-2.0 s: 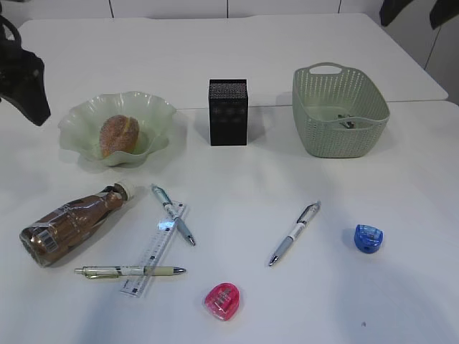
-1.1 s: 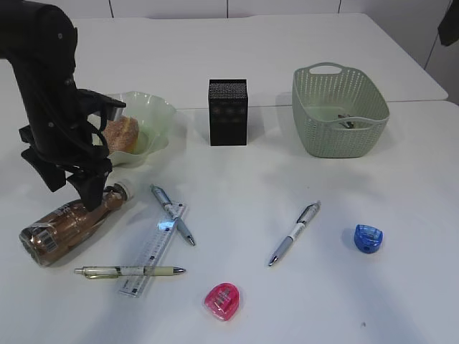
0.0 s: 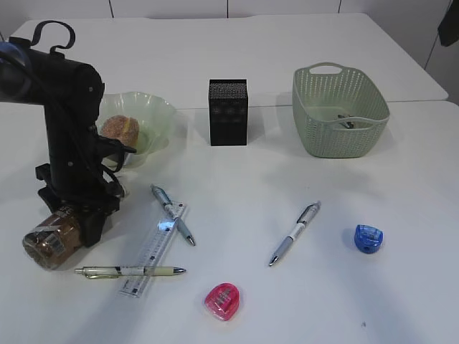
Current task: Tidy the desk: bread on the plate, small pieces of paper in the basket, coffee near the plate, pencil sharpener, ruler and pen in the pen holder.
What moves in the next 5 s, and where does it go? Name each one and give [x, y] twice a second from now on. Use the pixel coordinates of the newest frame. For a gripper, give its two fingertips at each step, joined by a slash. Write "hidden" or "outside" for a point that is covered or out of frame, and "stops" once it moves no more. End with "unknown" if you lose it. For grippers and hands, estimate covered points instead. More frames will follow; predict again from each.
brown coffee bottle: [74, 225] [82, 205] [80, 179] [33, 139] [11, 91] [22, 112] [34, 131] [50, 147] [66, 163] [59, 163] [56, 163]
robot's left gripper: [75, 232]/[99, 245] [87, 217]/[104, 225] [88, 201]/[109, 205] [40, 153]/[66, 158] [12, 79]/[40, 85] outside/[21, 74] [41, 134]/[65, 135] [67, 142]/[88, 144] [72, 161]/[93, 162] [66, 162]/[88, 164] [55, 163]/[76, 163]
robot's right gripper: [454, 44]/outside [455, 44]/outside [455, 44]/outside [457, 44]/outside [457, 44]/outside outside outside outside outside stops

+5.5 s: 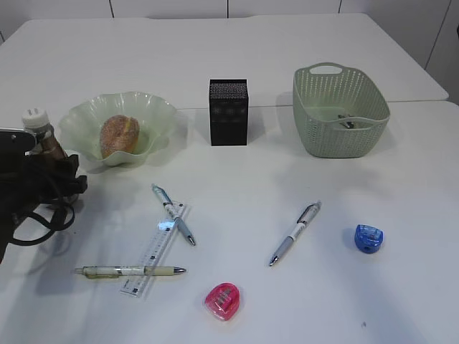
brown coffee bottle: [53, 164] [49, 167] [46, 170] stops
robot's left gripper: [52, 163]/[81, 163] [49, 163]/[80, 163] [43, 157]/[75, 157] [38, 141]/[73, 143] [17, 105]/[55, 108] outside/[37, 82] outside/[19, 70] outside outside outside outside
robot's right gripper: outside outside outside outside outside outside outside [453, 44]/outside [437, 48]/outside [430, 142]/outside [403, 180]/[450, 187]

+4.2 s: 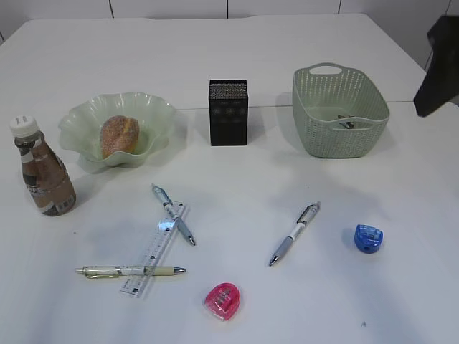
robot's right gripper: [431, 103]/outside [427, 149]/outside [386, 204]/[432, 214] [363, 214]/[408, 230] [357, 223]/[399, 237] [352, 224]/[391, 238] [354, 231]/[393, 244] [353, 232]/[393, 245] [356, 240]/[396, 251] [356, 243]/[396, 255] [362, 243]/[387, 251]

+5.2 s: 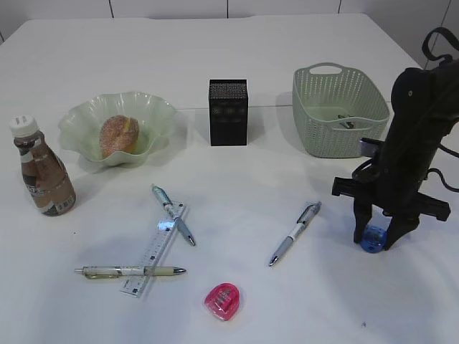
blue pencil sharpener: [373, 239] [382, 250] [364, 204] [331, 146] [297, 99] [279, 53] hidden hidden hidden hidden hidden
robot's right gripper: [362, 243]/[387, 250] [370, 258]/[395, 262] [359, 219]/[383, 222] [330, 163]/[351, 166] [292, 110]/[309, 108] [274, 56]/[290, 53] [256, 40]/[273, 34] [236, 50]/[253, 48] [232, 65]/[248, 65] [230, 77]/[246, 76] [227, 81]/[242, 80]

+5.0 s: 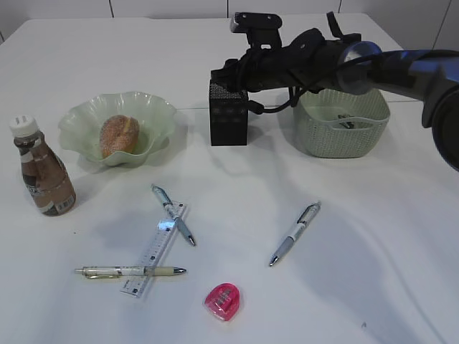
robot's right gripper: [227, 80]/[243, 79] [225, 88]/[240, 87] [225, 88]/[240, 87] [223, 87]/[240, 86] [220, 81]/[238, 80] [209, 67]/[226, 62] [256, 79]/[274, 74] [267, 50]/[287, 49] [295, 59]/[319, 59] [238, 138]/[272, 128] [263, 252]/[294, 234]

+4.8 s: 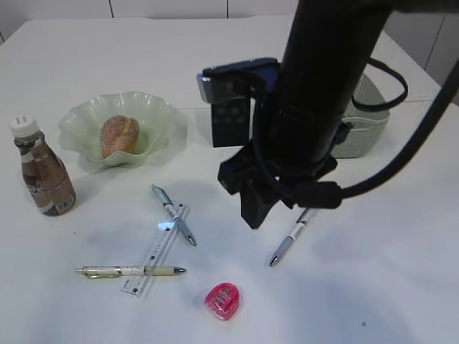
robot's right gripper: [251, 209]/[283, 192] [255, 281]/[282, 260] [228, 297]/[253, 267] [216, 293]/[242, 265] [209, 280]/[235, 254] [214, 304]/[241, 277] [212, 319]/[239, 291] [206, 309]/[234, 283] [205, 309]/[236, 286] stops

